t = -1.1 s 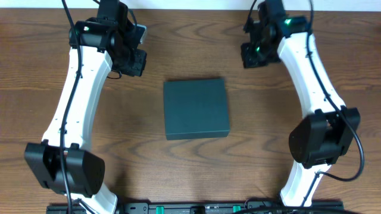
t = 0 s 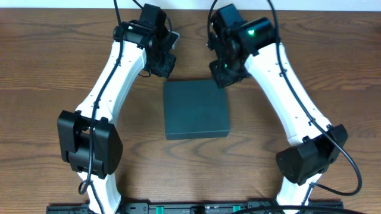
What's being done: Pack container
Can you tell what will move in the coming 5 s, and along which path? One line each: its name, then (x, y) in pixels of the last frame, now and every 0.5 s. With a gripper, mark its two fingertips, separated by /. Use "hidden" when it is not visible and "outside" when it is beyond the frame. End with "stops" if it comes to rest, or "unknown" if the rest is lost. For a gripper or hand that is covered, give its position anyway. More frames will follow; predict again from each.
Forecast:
robot's left gripper: (165, 69)/(165, 70) (166, 69)/(166, 69) (169, 73)/(169, 73) (178, 80)/(178, 80) (176, 88)/(177, 88) (174, 89)/(177, 90) (118, 40)/(148, 50) (67, 41)/(107, 47) (84, 86)/(119, 89) (87, 108)/(122, 110) (88, 108)/(122, 110)
robot's right gripper: (224, 81)/(224, 81) (213, 103)/(213, 103) (214, 109)/(214, 109) (214, 109)/(214, 109) (214, 109)/(214, 109) (210, 104)/(211, 104) (232, 23)/(259, 20) (297, 25)/(333, 29) (280, 85)/(314, 87) (269, 122)/(302, 122) (269, 122)/(301, 122)

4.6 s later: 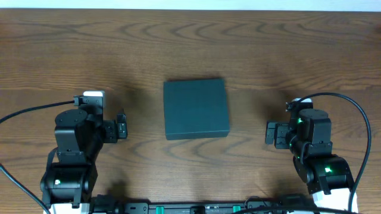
robot's left gripper: (88, 108)/(122, 110) (88, 108)/(123, 110) (89, 108)/(123, 110) (89, 108)/(123, 110) (89, 108)/(123, 110) (89, 108)/(123, 110) (89, 108)/(123, 110) (102, 116)/(135, 123) (114, 117)/(145, 125) stops
robot's right gripper: (269, 122)/(301, 122) (269, 122)/(302, 123) (268, 133)/(301, 131) (262, 123)/(294, 118) stops

